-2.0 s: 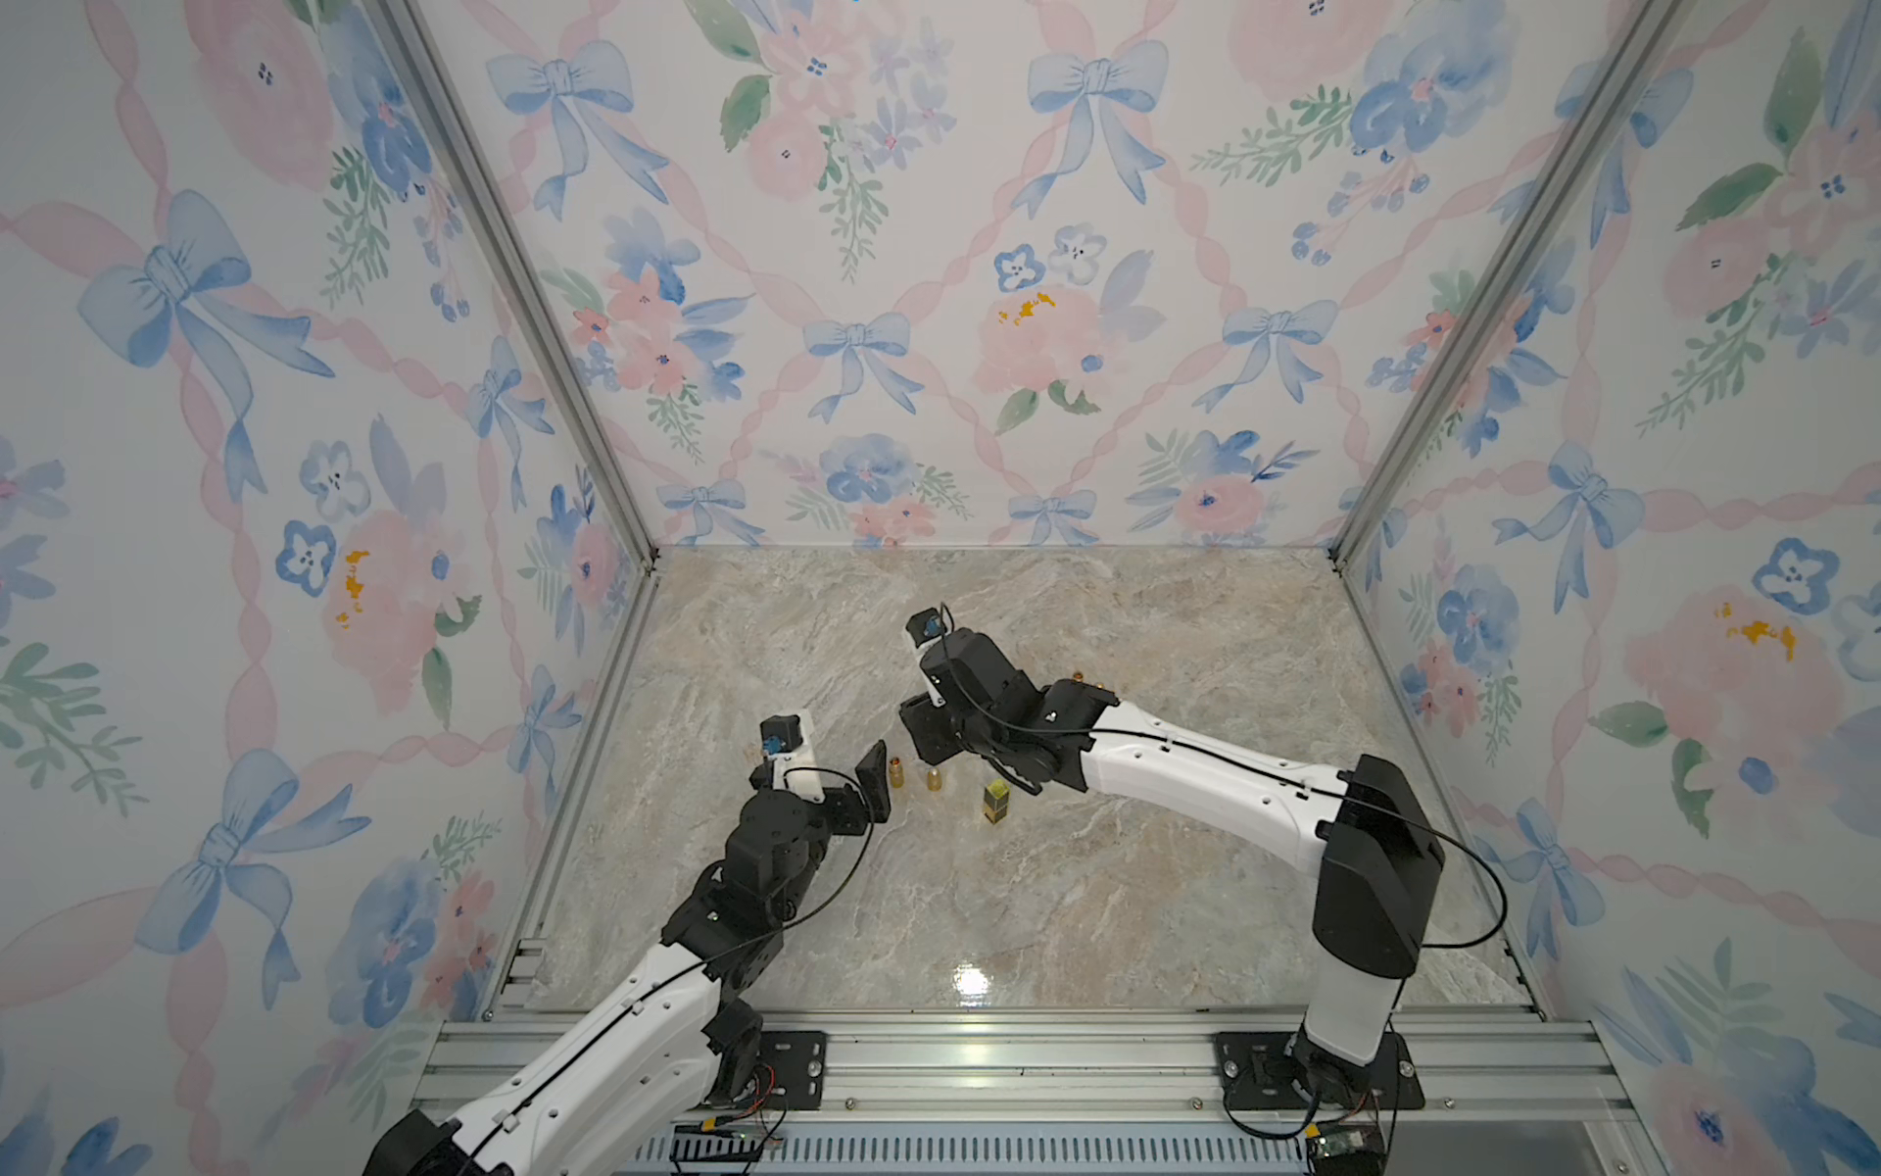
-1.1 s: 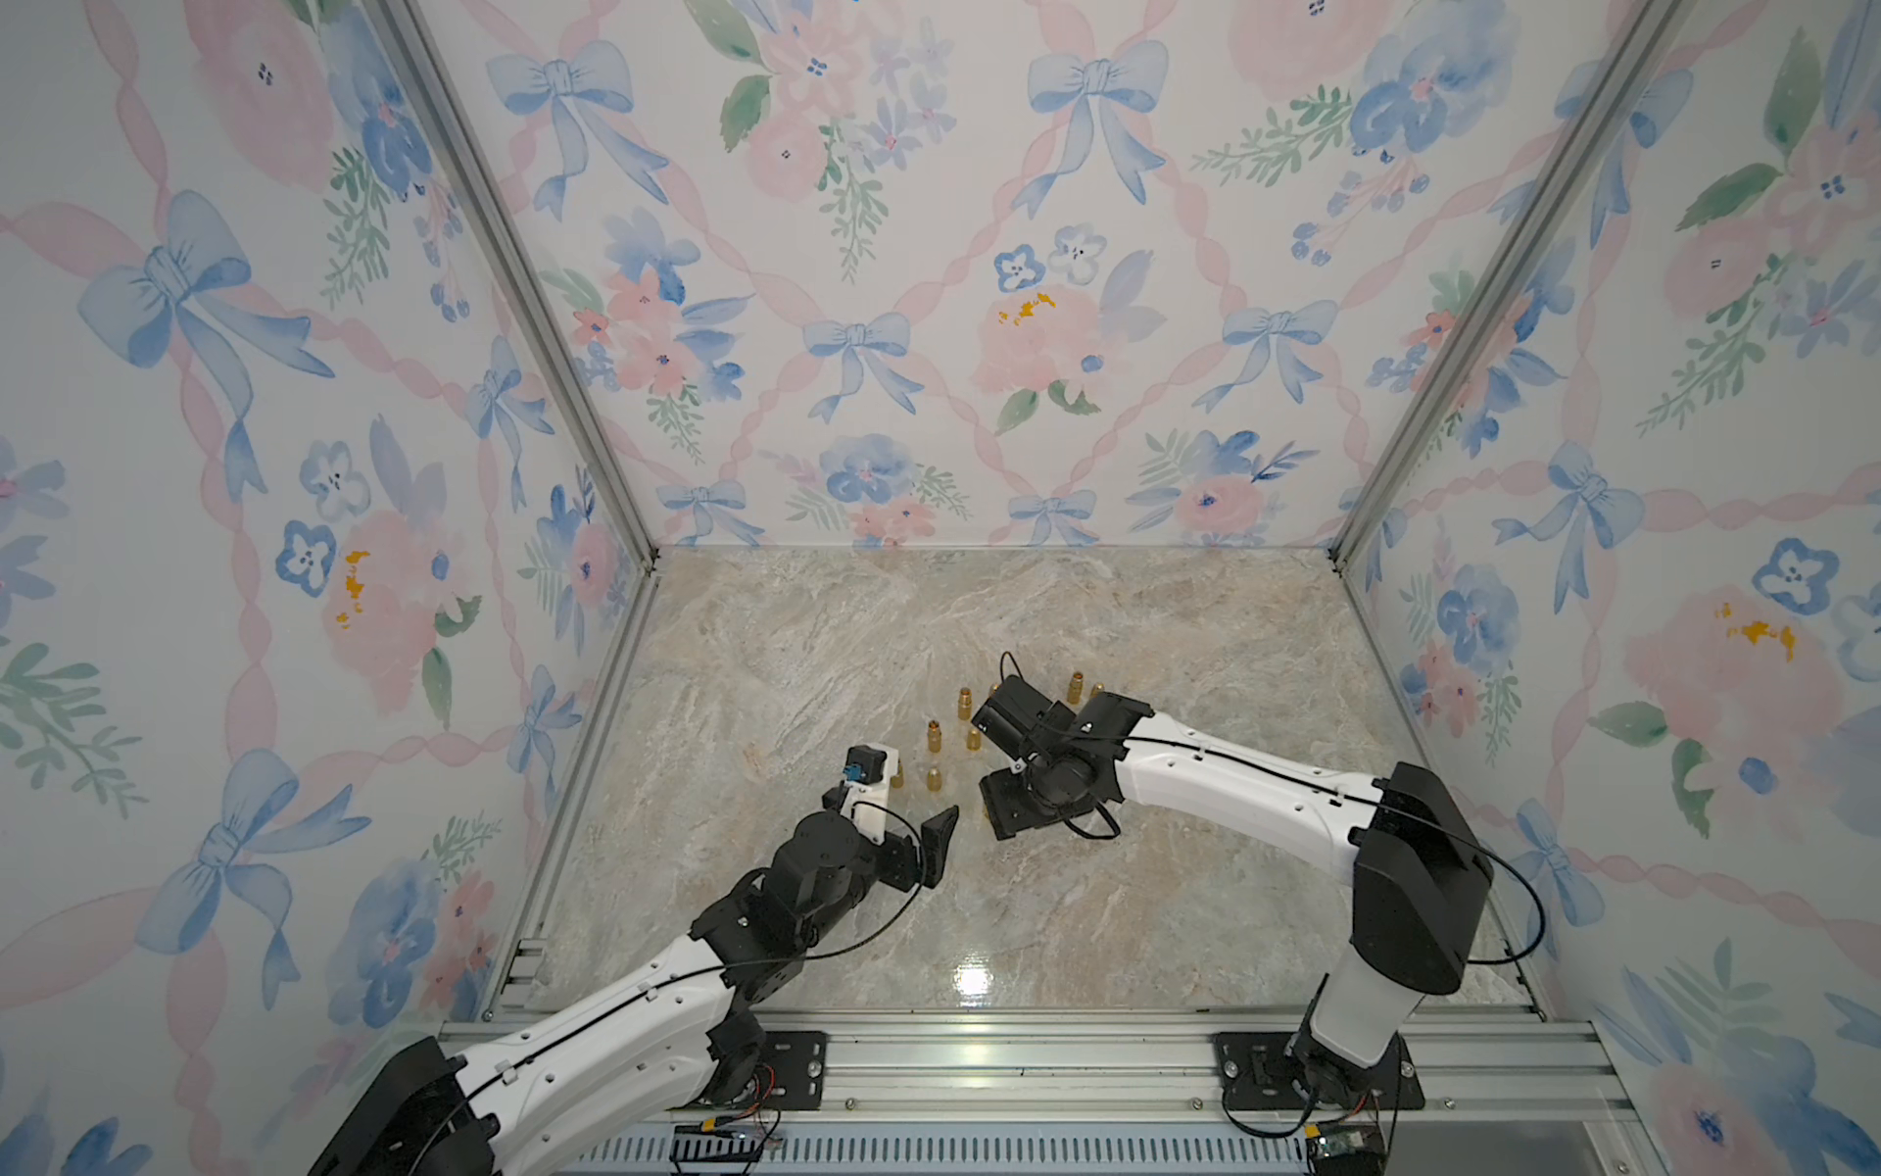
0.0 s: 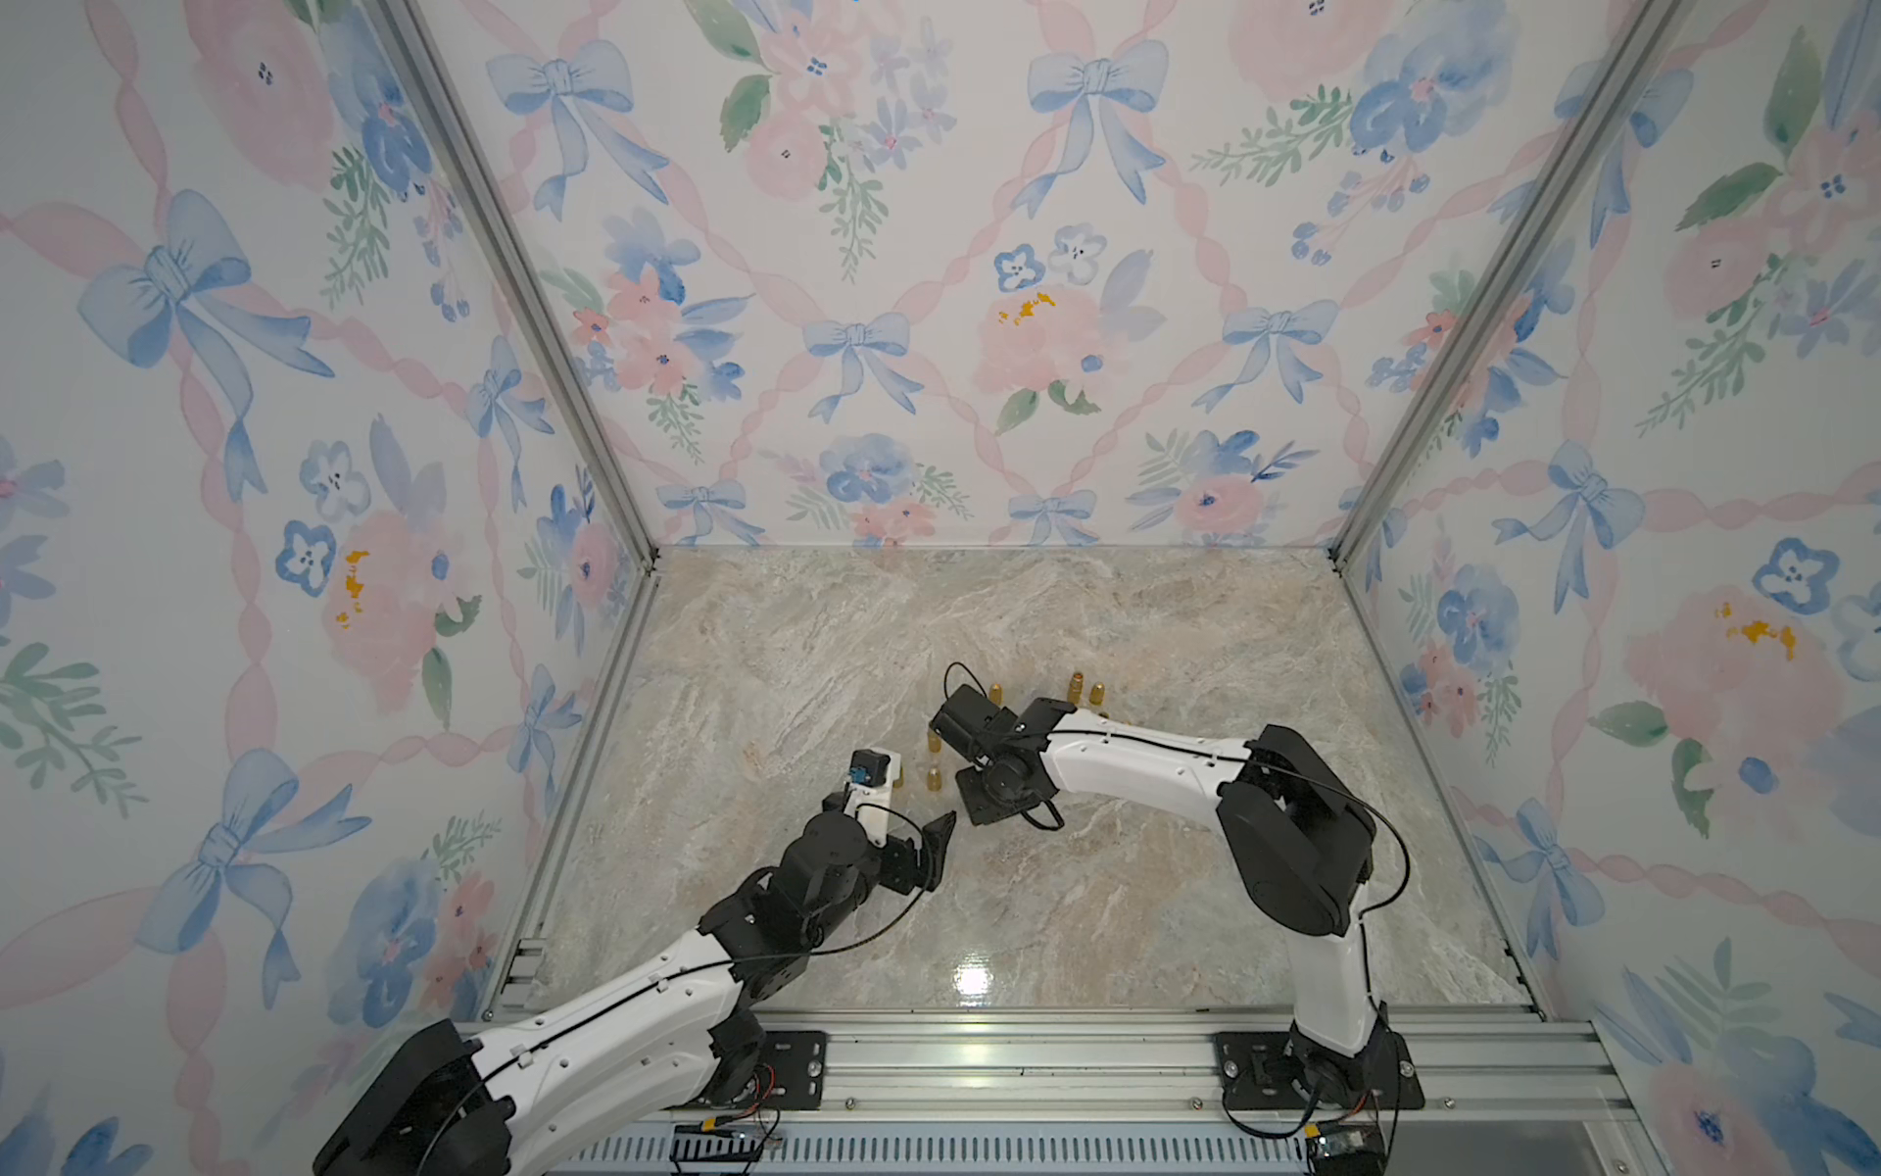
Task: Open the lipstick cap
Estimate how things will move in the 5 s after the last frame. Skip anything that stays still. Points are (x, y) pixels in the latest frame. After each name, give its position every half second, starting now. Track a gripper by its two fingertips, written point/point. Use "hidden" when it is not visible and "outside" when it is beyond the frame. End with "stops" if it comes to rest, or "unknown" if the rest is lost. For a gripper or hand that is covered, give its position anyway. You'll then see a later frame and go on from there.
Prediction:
robot's left gripper: (885, 792)/(953, 817) (898, 794)/(965, 825) (968, 822)/(1010, 866) (1001, 816)/(1026, 850) (1012, 823)/(1024, 840) (1002, 811)/(1015, 825) (998, 810)/(1011, 824) stops
robot's right gripper: (985, 802)/(1003, 796) (989, 793)/(1006, 787) (1007, 801)/(1024, 796) (1006, 824)/(1023, 821) (1004, 826)/(1020, 823) (1000, 817)/(1029, 811) (1007, 808)/(1037, 801) (1003, 801)/(1024, 795) (1008, 794)/(1022, 790) (1041, 774)/(1056, 772) (1056, 839)/(1072, 836)

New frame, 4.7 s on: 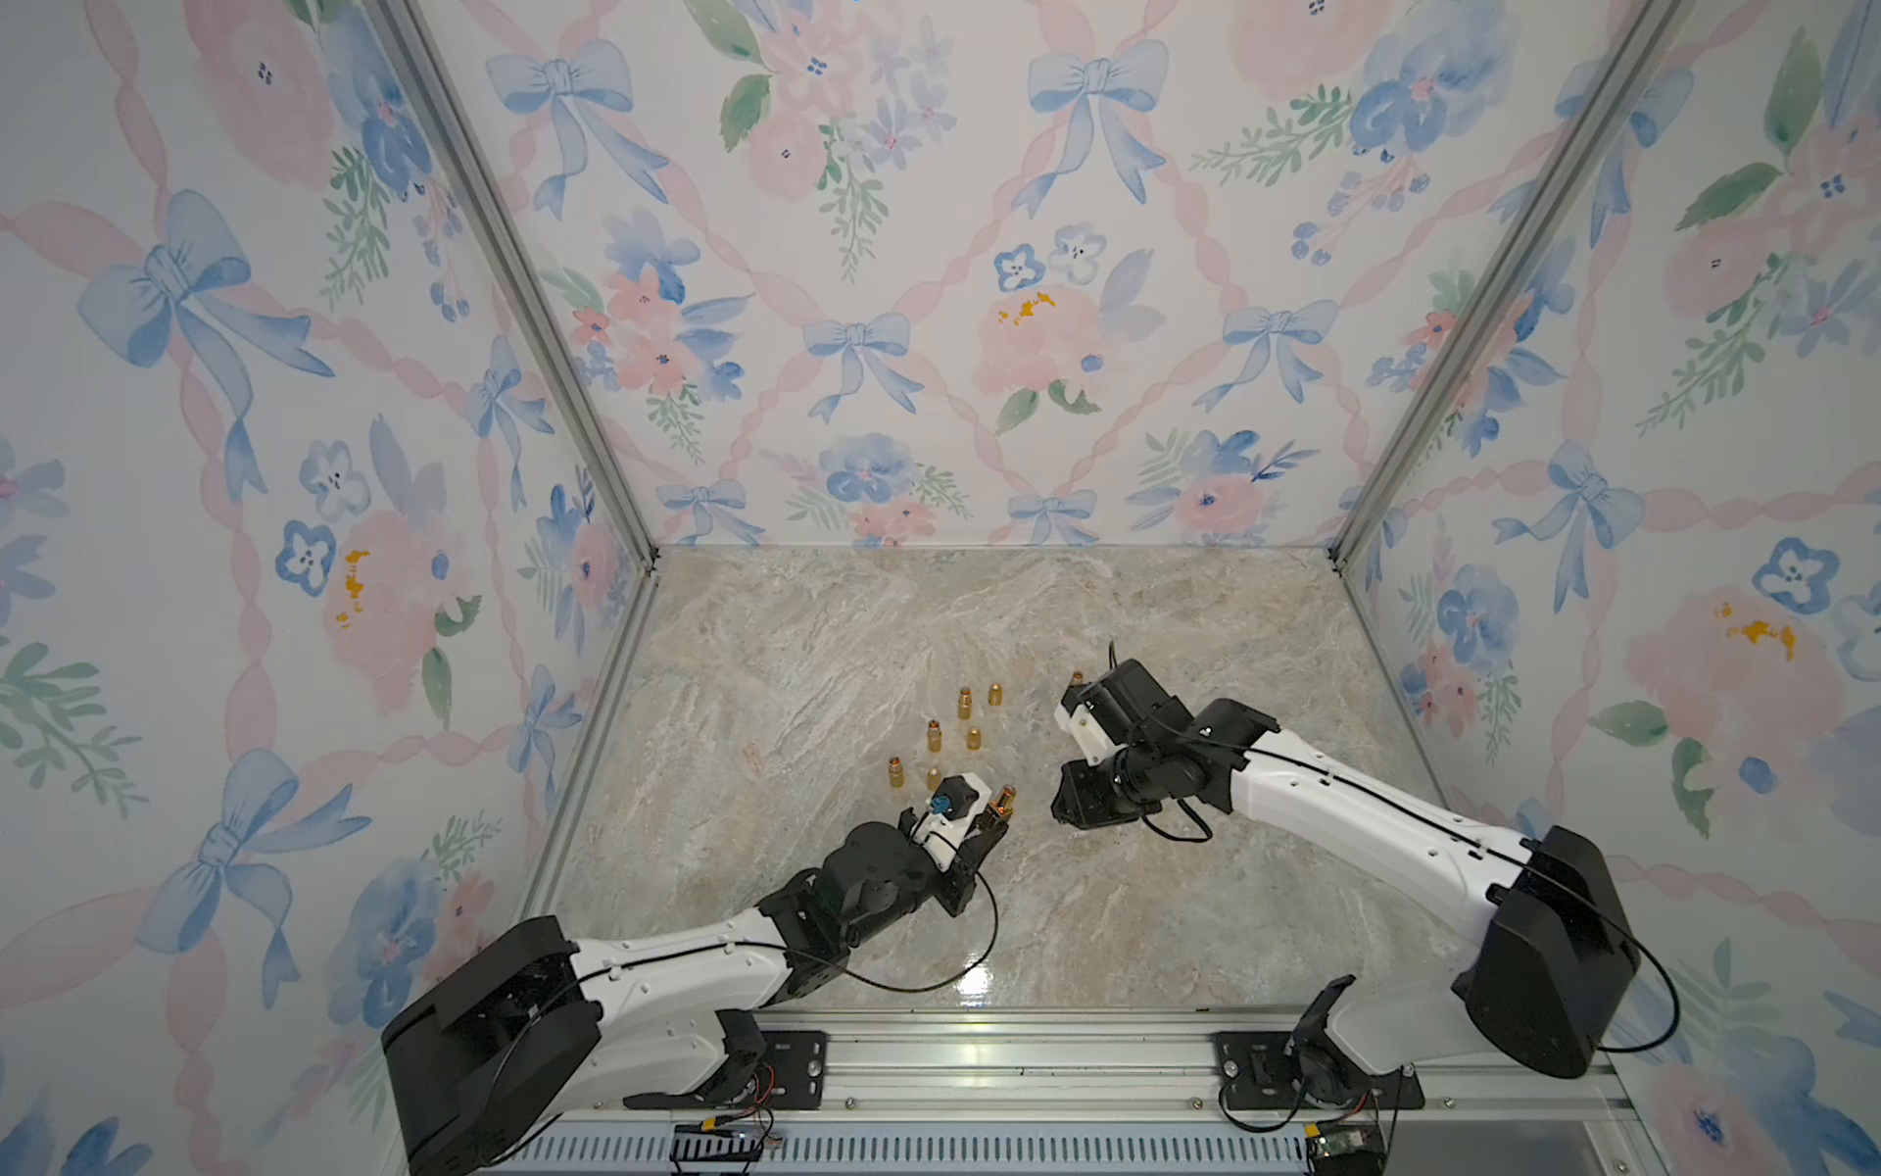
robot's left gripper: (992, 814)/(1005, 828) (984, 814)/(997, 829) (980, 812)/(994, 826) (979, 813)/(993, 826) (995, 806)/(1009, 821) (1000, 808)/(1013, 822) (998, 811)/(1012, 826) (998, 810)/(1011, 825) (963, 787)/(1014, 834) (917, 781)/(985, 824) (908, 780)/(977, 818)
robot's right gripper: (1056, 810)/(1072, 808) (1051, 847)/(1067, 843) (1050, 856)/(1071, 850) (1046, 811)/(1087, 804) (1032, 806)/(1074, 799) (990, 809)/(1027, 803) (990, 812)/(1008, 809) (992, 809)/(1007, 806) (1004, 789)/(1019, 785) (1010, 829)/(1025, 824) (1008, 848)/(1023, 842)

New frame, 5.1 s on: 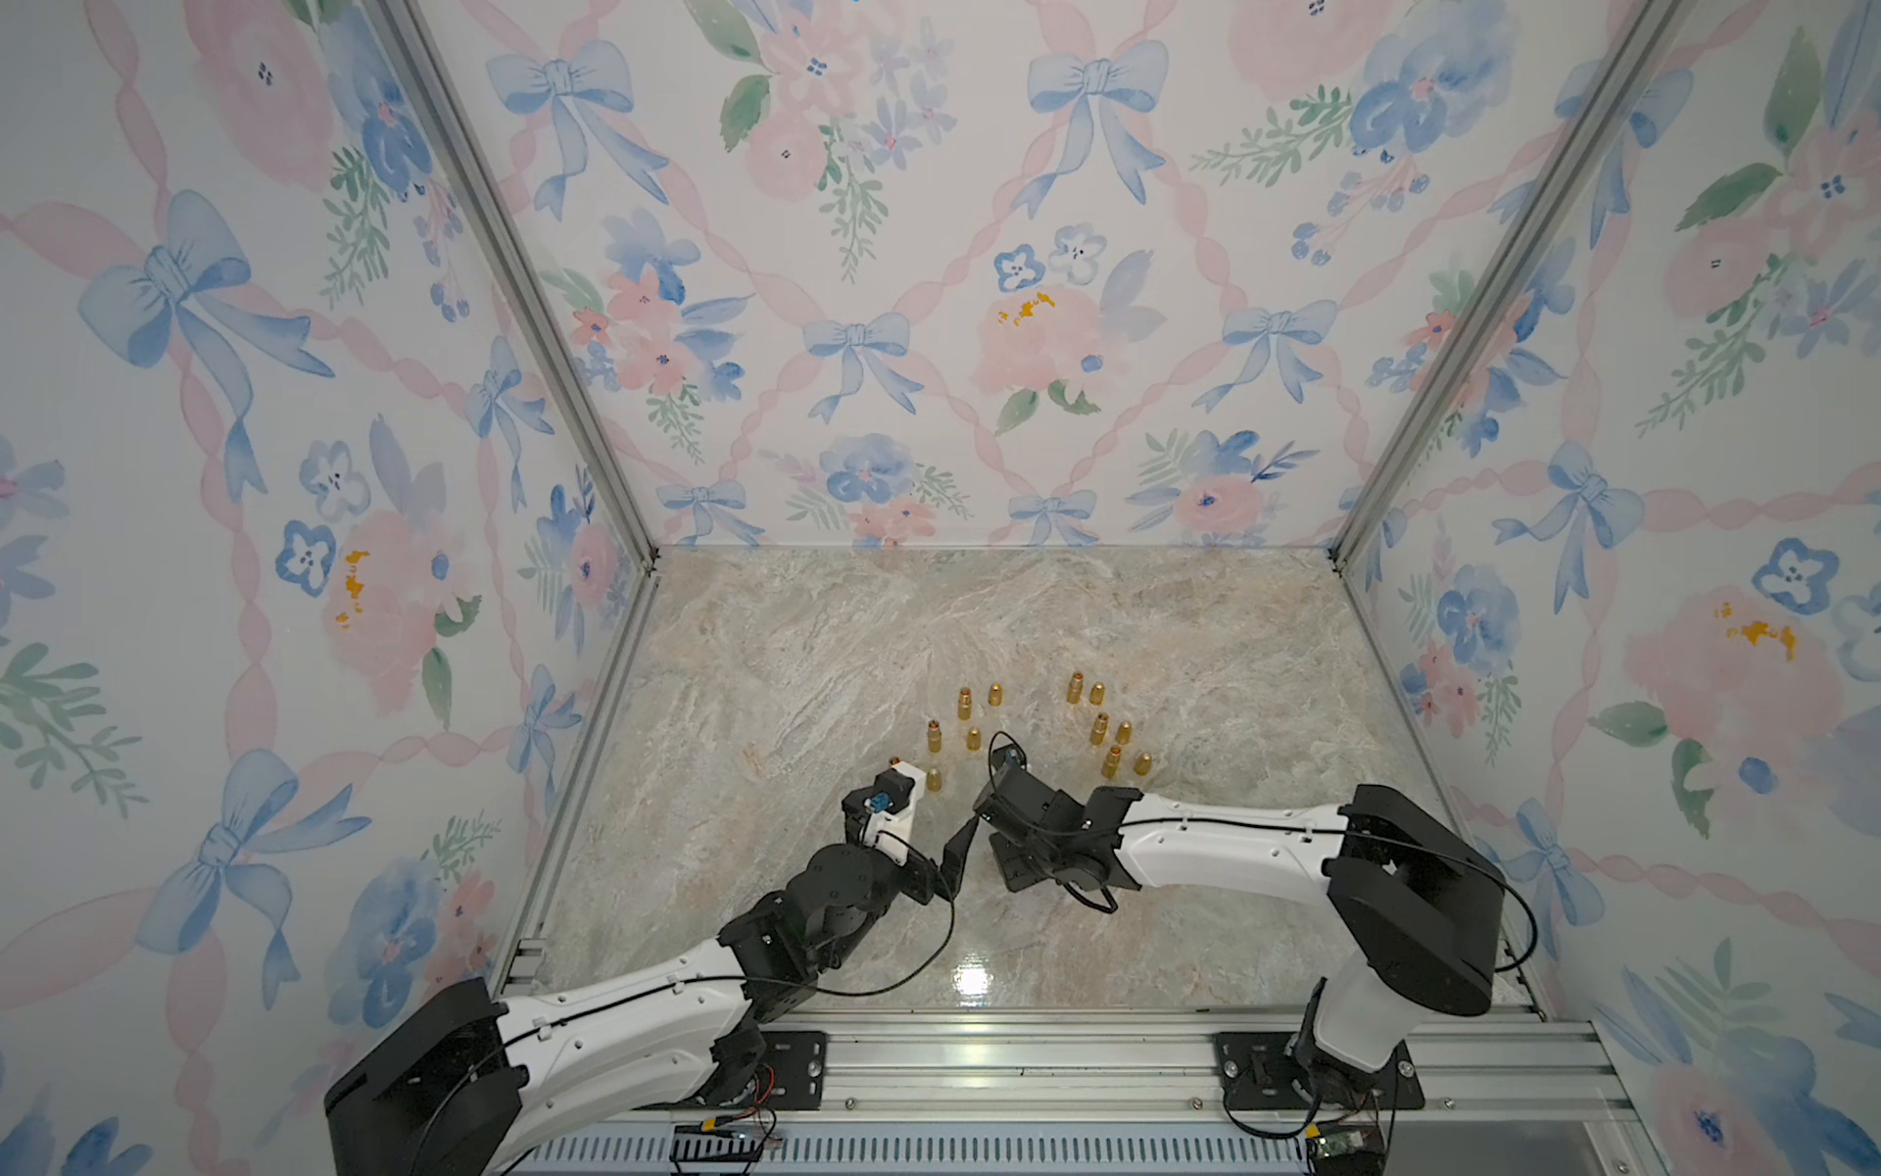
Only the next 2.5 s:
robot's left gripper: (907, 780)/(976, 818) (891, 772)/(962, 806) (751, 691)/(833, 674) (691, 739)/(765, 715) (716, 724)/(791, 713) (727, 716)/(801, 709)
robot's right gripper: (1009, 849)/(1024, 842) (996, 839)/(1036, 822) (1176, 680)/(1256, 691) (1269, 731)/(1345, 752) (1218, 714)/(1291, 722) (1218, 705)/(1291, 712)

